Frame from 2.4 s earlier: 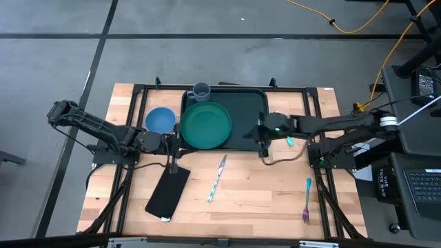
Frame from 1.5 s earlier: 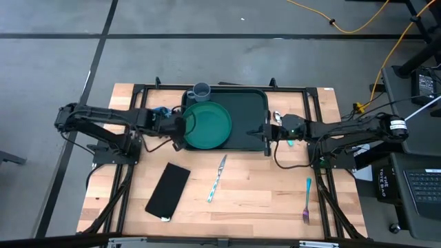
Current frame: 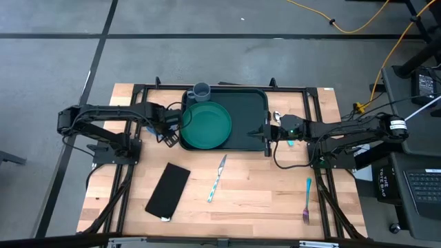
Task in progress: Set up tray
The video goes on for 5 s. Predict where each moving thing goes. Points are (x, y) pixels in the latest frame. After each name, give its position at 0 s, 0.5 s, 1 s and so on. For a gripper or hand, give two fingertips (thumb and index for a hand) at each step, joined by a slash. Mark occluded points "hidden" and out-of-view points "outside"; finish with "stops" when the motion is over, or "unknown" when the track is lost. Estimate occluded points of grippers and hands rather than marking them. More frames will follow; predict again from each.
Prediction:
blue bowl: (161, 121) (161, 121) (161, 121) (161, 121) (161, 120) (162, 114) (168, 114) (178, 120) (194, 122) (204, 120) (205, 118)
robot's left gripper: (165, 129)/(170, 135) (165, 129)/(169, 136) (167, 130)/(171, 137) (168, 131)/(171, 136) (169, 133)/(169, 134) (168, 129)/(169, 129) (172, 128)/(172, 128) (178, 139)/(178, 139) (194, 140)/(194, 140) (202, 136)/(202, 136) (205, 132)/(205, 132)

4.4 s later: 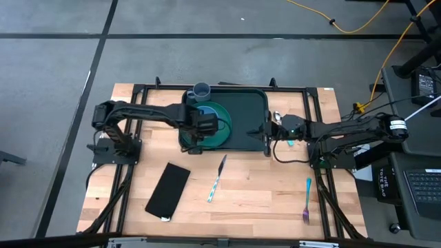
robot's left gripper: (202, 136)/(202, 137) (203, 133)/(203, 133) (205, 133)/(205, 133) (205, 133)/(205, 133) (206, 130)/(206, 134) (203, 119)/(203, 125) (187, 137)/(189, 142) (172, 161)/(175, 166) (161, 173)/(164, 177) (155, 190)/(158, 193) (151, 191)/(154, 195)
robot's right gripper: (247, 135)/(247, 134) (247, 135)/(247, 133) (247, 135)/(247, 133) (247, 135)/(247, 133) (247, 135)/(247, 133) (247, 135)/(248, 133) (247, 135)/(248, 133) (247, 133)/(247, 132) (247, 129)/(247, 127) stops

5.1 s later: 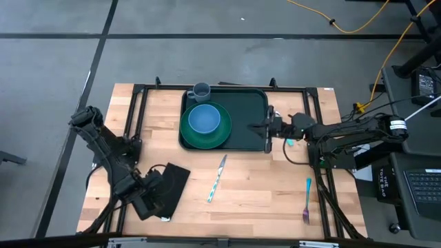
robot's left gripper: (150, 192)/(153, 196) (149, 193)/(150, 198) (151, 211)/(151, 214) (140, 219)/(140, 219) (143, 217)/(143, 219) (146, 211)/(143, 218) (147, 207)/(143, 214) (147, 205)/(142, 212) (149, 202)/(145, 209) (155, 201)/(151, 207) (162, 203)/(158, 208)
robot's right gripper: (246, 128)/(247, 126) (246, 129)/(246, 128) (246, 133)/(246, 132) (246, 137)/(246, 136) stops

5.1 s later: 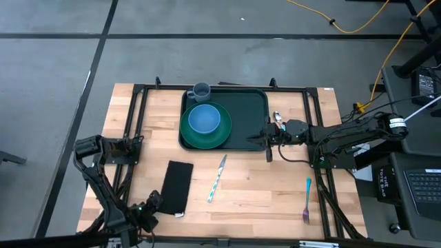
black cloth napkin: (175, 188) (176, 189) (176, 189) (177, 189) (177, 189) (178, 189) (178, 188) (180, 187) (181, 188) (183, 190) (187, 190)
robot's left gripper: (163, 203)/(159, 209) (165, 212)/(164, 215) (166, 214)/(166, 215) (167, 213)/(165, 216) (166, 212)/(162, 216) (168, 207)/(164, 211) (168, 207)/(165, 210) (170, 209)/(170, 209) (172, 210)/(172, 210) (174, 202)/(174, 202) (175, 192)/(175, 192)

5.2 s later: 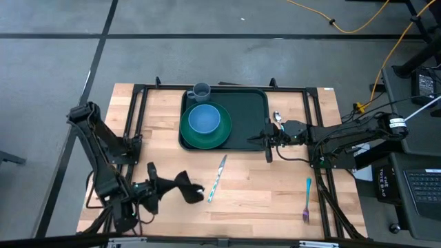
black cloth napkin: (189, 188) (192, 169) (196, 158) (200, 154) (202, 152) (203, 150) (204, 149) (206, 147) (209, 145) (210, 144) (214, 145)
robot's left gripper: (178, 183)/(178, 183) (181, 167)/(181, 167) (185, 156)/(185, 156) (191, 150)/(191, 150) (192, 145)/(192, 145) (193, 143)/(193, 143) (194, 143)/(194, 143) (197, 139)/(197, 139) (201, 137)/(201, 137) (203, 141)/(203, 141) (203, 142)/(203, 142)
robot's right gripper: (247, 141)/(247, 140) (247, 141)/(247, 140) (246, 136)/(246, 134) (242, 130)/(242, 129) (228, 143)/(227, 136) (217, 154)/(214, 141) (213, 159)/(210, 144) (211, 158)/(209, 144) (211, 151)/(210, 137) (211, 141)/(212, 131) (211, 146)/(211, 143)

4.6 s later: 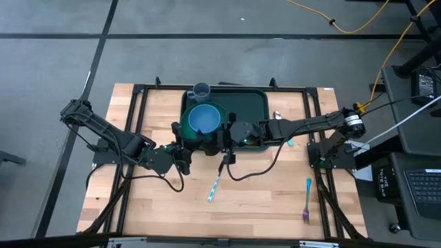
black cloth napkin: (210, 143) (215, 145) (226, 143) (235, 131) (243, 112) (246, 104) (247, 108) (246, 114) (245, 117) stops
human hand: outside outside outside outside outside (291, 231)/(283, 237) (285, 236)/(277, 241) (278, 240)/(272, 244) outside outside outside
robot's left gripper: (203, 141)/(203, 141) (203, 141)/(203, 142) (205, 146)/(205, 151) (195, 145)/(195, 147) (192, 146)/(192, 146) (190, 140)/(190, 140) (195, 139)/(195, 139) stops
robot's right gripper: (211, 143)/(211, 134) (212, 145)/(212, 144) (226, 144)/(226, 143) (237, 134)/(237, 133) (243, 107)/(243, 106) (243, 96)/(243, 95) (245, 102)/(245, 102) (244, 116)/(244, 116) (243, 121)/(242, 121) stops

